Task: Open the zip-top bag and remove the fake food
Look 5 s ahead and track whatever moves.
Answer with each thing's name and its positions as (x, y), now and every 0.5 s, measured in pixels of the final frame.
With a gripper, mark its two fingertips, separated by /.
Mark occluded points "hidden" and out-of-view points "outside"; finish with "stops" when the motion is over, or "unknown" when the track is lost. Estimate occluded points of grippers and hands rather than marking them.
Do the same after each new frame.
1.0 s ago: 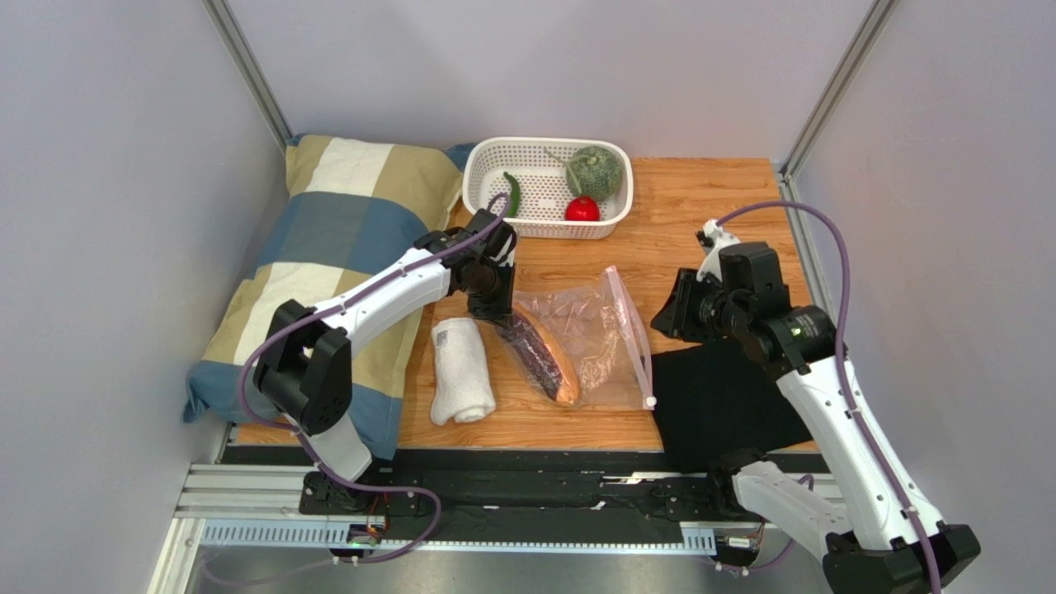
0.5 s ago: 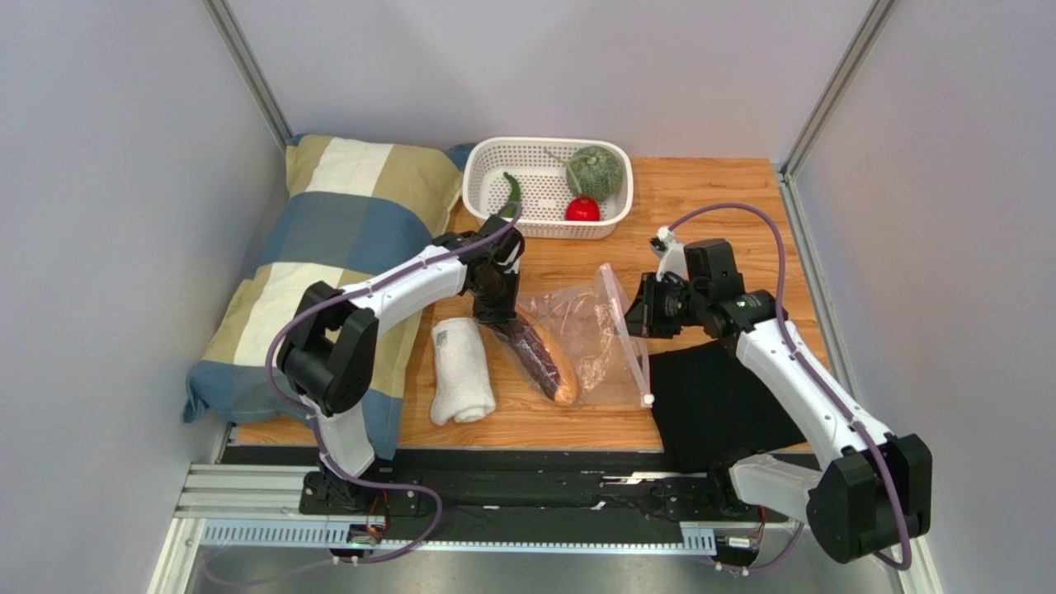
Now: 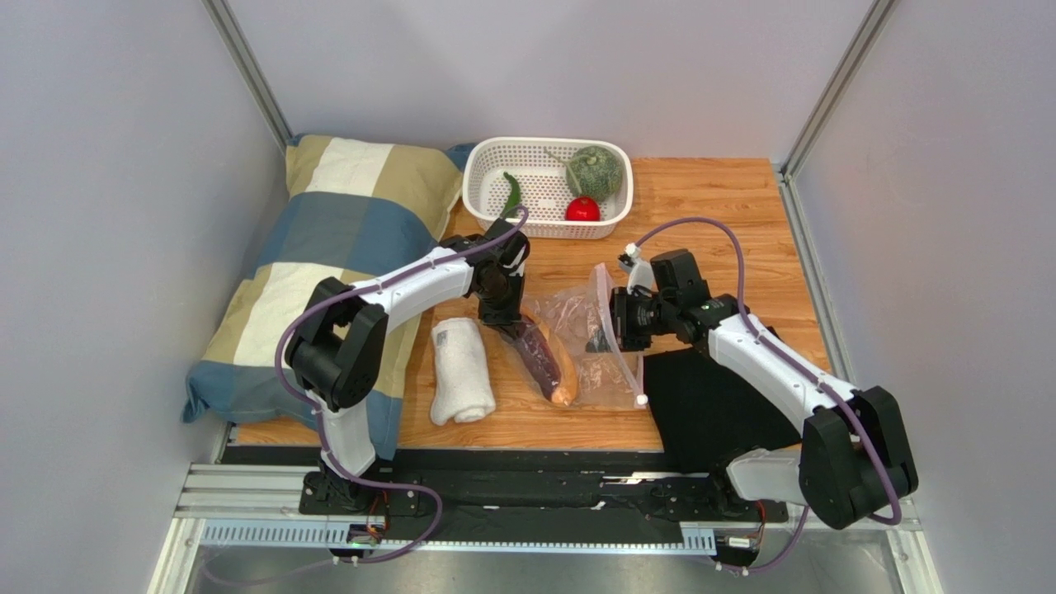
clear zip-top bag: (579, 342) (581, 342) (586, 348) (589, 351) (591, 355) (584, 356) (587, 336) (577, 299) (571, 291) (562, 289) (556, 305)
dark red and orange fake meat slice: (544, 360) (548, 361) (556, 365) (559, 366) (559, 368) (558, 366) (561, 332) (555, 284) (553, 277) (578, 298) (626, 336)
robot's left gripper: (517, 335)/(517, 335) (520, 339)/(521, 339) (522, 345)/(522, 345) (524, 349)/(524, 349) (525, 351)/(525, 351) (525, 352)/(525, 352) (500, 304)/(526, 303) (506, 324)/(533, 324) (531, 319)/(536, 318) (506, 307)/(506, 307) (493, 318)/(493, 318)
robot's right gripper: (587, 347)/(588, 347) (575, 342)/(576, 343) (571, 364)/(581, 367) (564, 364)/(590, 368) (579, 385)/(607, 386) (558, 385)/(575, 388) (570, 336)/(572, 337) (564, 312)/(565, 314) (564, 308)/(565, 310) (591, 328)/(593, 330) (646, 364)/(650, 364)

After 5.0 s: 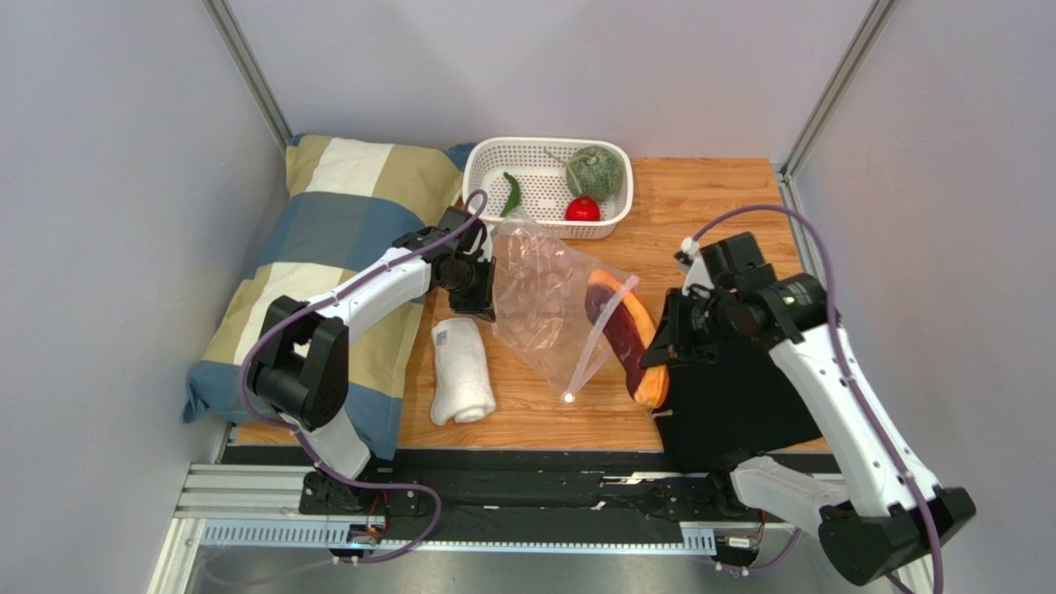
clear zip-top bag: (556, 305) (596, 265) (573, 304) (586, 310) (590, 307) (581, 312) (568, 327) stops
dark red and orange fake meat slice: (627, 337) (632, 318) (582, 378) (595, 400) (592, 402) (599, 413) (562, 267) (516, 184) stops
robot's left gripper: (493, 318)/(493, 318) (491, 320)/(491, 320) (488, 296)/(501, 297) (498, 317)/(527, 311) (530, 331)/(558, 320) (552, 314)/(552, 314) (515, 323)/(534, 321) (472, 305)/(495, 306) (463, 322)/(487, 323) (468, 332)/(496, 335) (496, 353)/(527, 368)
robot's right gripper: (646, 363)/(650, 364) (669, 338)/(672, 339) (601, 404)/(604, 405) (616, 424)/(620, 424) (606, 430)/(609, 431) (626, 462)/(628, 462) (577, 290)/(580, 291) (526, 194)/(528, 195) (520, 193)/(544, 208) (572, 211)/(616, 225) (630, 366)/(672, 379)

